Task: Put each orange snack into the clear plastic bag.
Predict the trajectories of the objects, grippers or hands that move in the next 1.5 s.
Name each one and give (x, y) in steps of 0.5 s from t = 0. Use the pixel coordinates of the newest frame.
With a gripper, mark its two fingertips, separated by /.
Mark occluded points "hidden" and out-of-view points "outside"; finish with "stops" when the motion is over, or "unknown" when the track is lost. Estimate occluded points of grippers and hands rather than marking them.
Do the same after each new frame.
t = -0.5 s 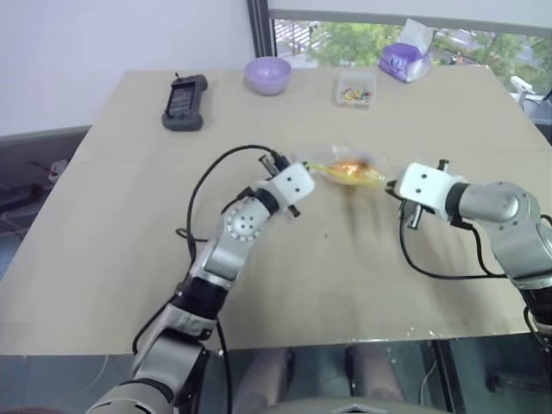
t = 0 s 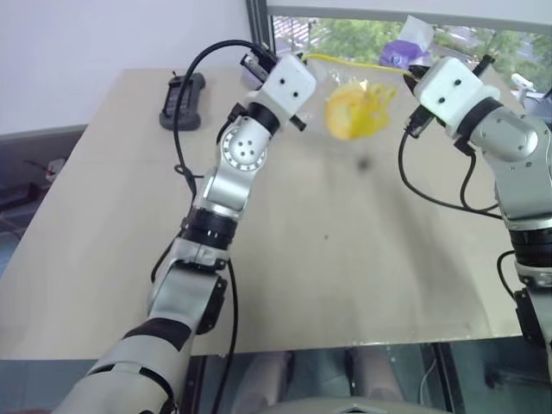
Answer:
clear plastic bag with yellow zipper: (352, 98) (350, 134) (348, 170) (348, 199)
round orange bun: (349, 111) (351, 142) (353, 173) (356, 198)
yellow-orange snack: (369, 110) (369, 143) (369, 175) (370, 202)
left gripper: (300, 55)/(304, 59) (270, 112)/(281, 122) (240, 168)/(258, 185) (208, 215)/(232, 237)
right gripper: (408, 68)/(404, 75) (438, 118)/(428, 132) (468, 168)/(453, 189) (505, 202)/(485, 229)

